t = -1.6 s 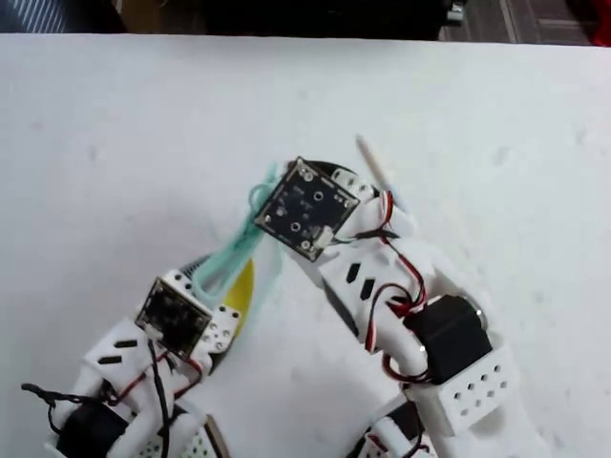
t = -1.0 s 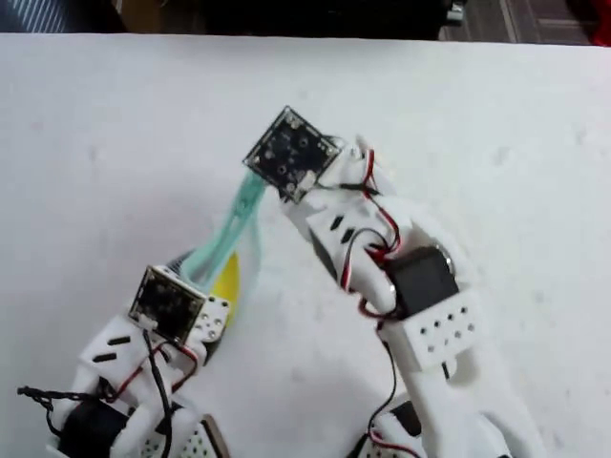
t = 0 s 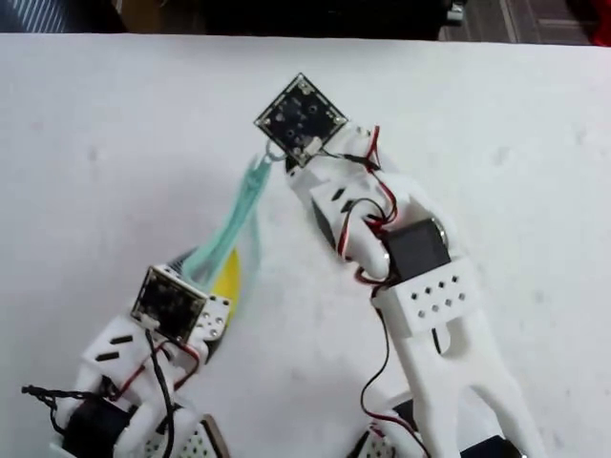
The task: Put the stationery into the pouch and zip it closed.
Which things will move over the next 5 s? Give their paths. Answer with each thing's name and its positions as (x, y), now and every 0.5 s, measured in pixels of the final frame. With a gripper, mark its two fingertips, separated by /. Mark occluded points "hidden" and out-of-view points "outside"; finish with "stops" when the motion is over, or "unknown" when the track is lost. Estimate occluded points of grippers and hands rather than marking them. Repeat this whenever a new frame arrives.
translucent teal zipper pouch: (227, 244) (221, 240) stops
left gripper: (229, 244)/(236, 248) (218, 235)/(225, 238) (207, 225)/(214, 228) (213, 223)/(221, 225) (232, 227)/(241, 230) stops
right gripper: (284, 156)/(305, 141) (323, 163)/(350, 149) (362, 169)/(394, 156) (378, 174)/(414, 163) (365, 177)/(400, 169) (358, 184)/(391, 177) (372, 179)/(397, 173) (372, 179)/(394, 173) (375, 179)/(389, 174) (374, 173)/(385, 169) (389, 145)/(401, 141)

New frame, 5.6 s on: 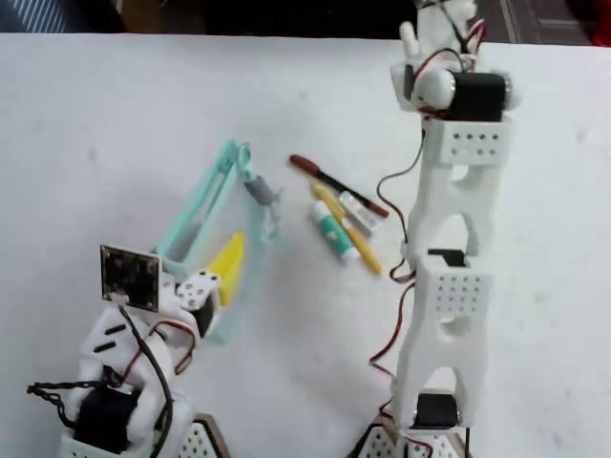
translucent teal zipper pouch: (218, 237) (218, 237) (221, 239) (228, 244) (230, 246) (230, 247) (231, 248) (231, 248) (230, 249) (229, 248) (223, 243)
pale pink pen: (430, 84) (445, 83) (408, 103) (383, 157) (334, 162) (278, 155) (223, 148) (217, 175) (222, 209) (220, 232) (208, 235)
left gripper: (232, 227)/(241, 230) (233, 227)/(241, 230) (237, 229)/(246, 233) (249, 238)/(257, 242) (252, 242)/(260, 246) (253, 246)/(261, 250) (255, 249)/(262, 254) (254, 251)/(262, 256) (253, 252)/(261, 257) (249, 246)/(256, 250) (237, 234)/(245, 237)
right gripper: (411, 71)/(426, 67) (423, 67)/(439, 62) (379, 86)/(400, 78) (358, 142)/(381, 127) (308, 145)/(331, 130) (251, 135)/(273, 121) (195, 125)/(216, 112) (193, 144)/(222, 121) (205, 169)/(245, 134) (273, 159)/(321, 130) (380, 126)/(428, 122)

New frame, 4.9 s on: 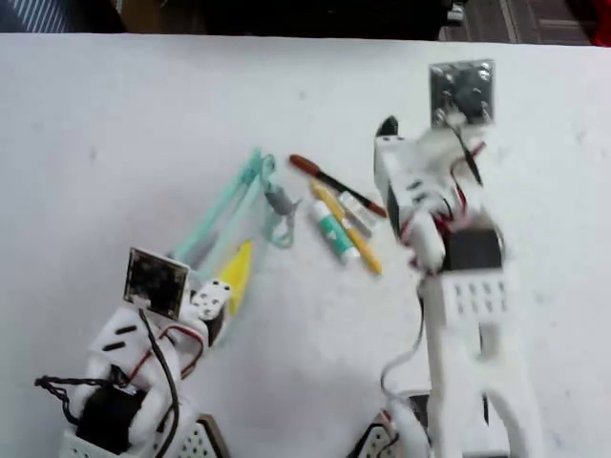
translucent teal zipper pouch: (226, 245) (210, 235) stops
pale pink pen: (212, 237) (192, 230) stops
red and black pen: (339, 185) (339, 185) (339, 185) (340, 185) (344, 185) (346, 186) (346, 186) (346, 186) (346, 187) (354, 196) (358, 195)
left gripper: (243, 236)/(250, 239) (217, 226)/(224, 228) (217, 223)/(224, 225) stops
right gripper: (391, 116)/(443, 114) (336, 162)/(370, 150) (305, 174)/(337, 158) (308, 178)/(336, 164) (318, 173)/(338, 163) (323, 172)/(335, 164) (324, 172)/(333, 165) (324, 172)/(334, 165) (325, 172)/(335, 165) (333, 176)/(343, 170) (338, 167)/(348, 162)

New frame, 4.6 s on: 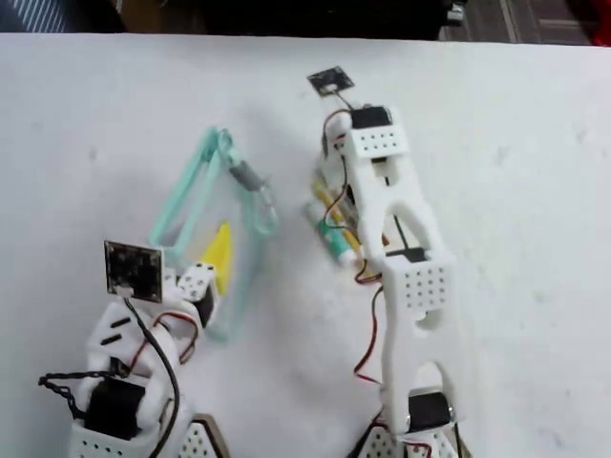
translucent teal zipper pouch: (210, 231) (210, 231) (210, 231) (210, 231) (213, 232) (218, 233) (223, 236) (231, 241) stops
pale pink pen: (193, 226) (193, 226) (193, 226) (193, 226) (197, 228) (204, 231) (212, 234) (221, 239) stops
red and black pen: (355, 198) (359, 194) (362, 192) (358, 195) (347, 197) (334, 195) (310, 195) (248, 193) (223, 146) (224, 163) hidden
left gripper: (219, 220)/(226, 222) (219, 220)/(226, 222) (219, 220)/(226, 222) (219, 220)/(226, 222) (224, 222)/(232, 224) (233, 226)/(241, 228) (245, 232)/(253, 236) (262, 249)/(270, 254) stops
right gripper: (335, 177)/(345, 171) (339, 164)/(349, 159) (343, 156)/(354, 152) (337, 156)/(348, 151) (320, 160)/(333, 152) (300, 163)/(317, 152) (270, 170)/(290, 154) (210, 174)/(234, 151) (191, 104)/(214, 93) (201, 125)/(230, 109) (213, 119)/(264, 88)

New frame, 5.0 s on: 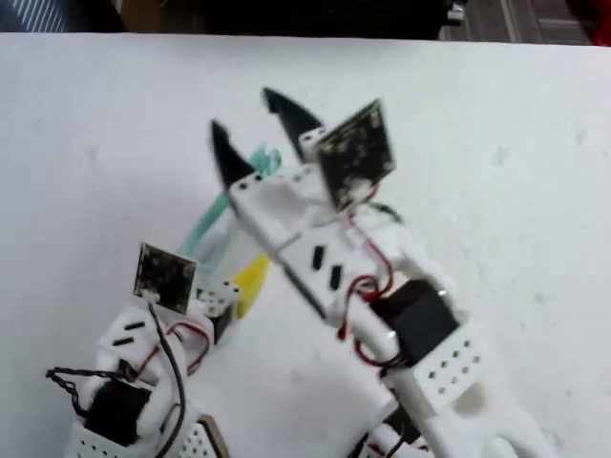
yellow pen: hidden (344, 229) (344, 229) (344, 229) (344, 229) (344, 229) (347, 228) (387, 223) (438, 225) (447, 236) (447, 236)
white and blue eraser: hidden (356, 217) (356, 217) (356, 217) (356, 217) (354, 219) (358, 218) (386, 211) (414, 206) stops
right gripper: (213, 119)/(264, 88) (351, 102)/(402, 93) (368, 145)/(414, 138) (355, 203)/(395, 193) (346, 240)/(381, 227) (345, 248)/(374, 236) (352, 247)/(372, 239) (391, 243)/(409, 239) (436, 245)/(451, 244) (443, 246)/(458, 246) (439, 228)/(456, 228)

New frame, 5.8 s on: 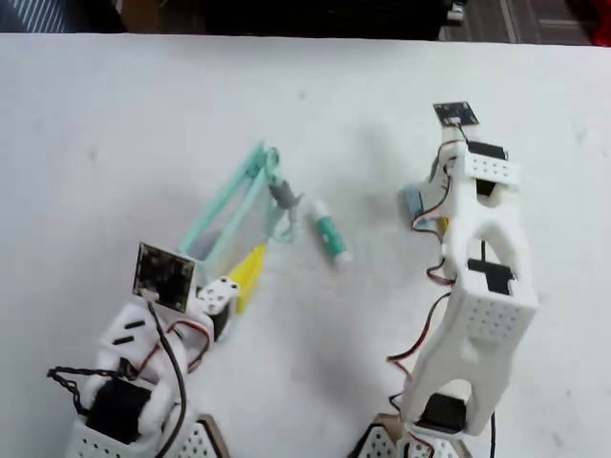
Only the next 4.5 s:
translucent teal zipper pouch: (230, 239) (230, 239) (230, 239) (230, 239) (229, 239) (229, 239) (226, 239) (229, 241) (236, 244) (241, 246)
pale pink pen: (221, 237) (221, 237) (221, 237) (221, 237) (221, 237) (221, 237) (217, 237) (221, 238) (231, 241) (237, 242)
yellow pen: (446, 236) (443, 236) (441, 236) (440, 236) (440, 236) (440, 236) (440, 236) (422, 200) (392, 139) (374, 103)
left gripper: (256, 239)/(264, 244) (255, 240)/(263, 245) (255, 240)/(263, 245) (254, 241)/(262, 245) (253, 241)/(261, 246) (252, 241)/(260, 246) (234, 235)/(241, 239) (237, 236)/(245, 240) (255, 243)/(262, 247) (265, 246)/(273, 251)
right gripper: (434, 199)/(453, 199) (433, 200)/(449, 200) (433, 200)/(445, 200) (432, 200)/(444, 200) (432, 200)/(444, 200) (432, 200)/(444, 200) (432, 200)/(444, 200) (408, 163)/(424, 160) (368, 100)/(390, 91) (344, 63)/(369, 51)

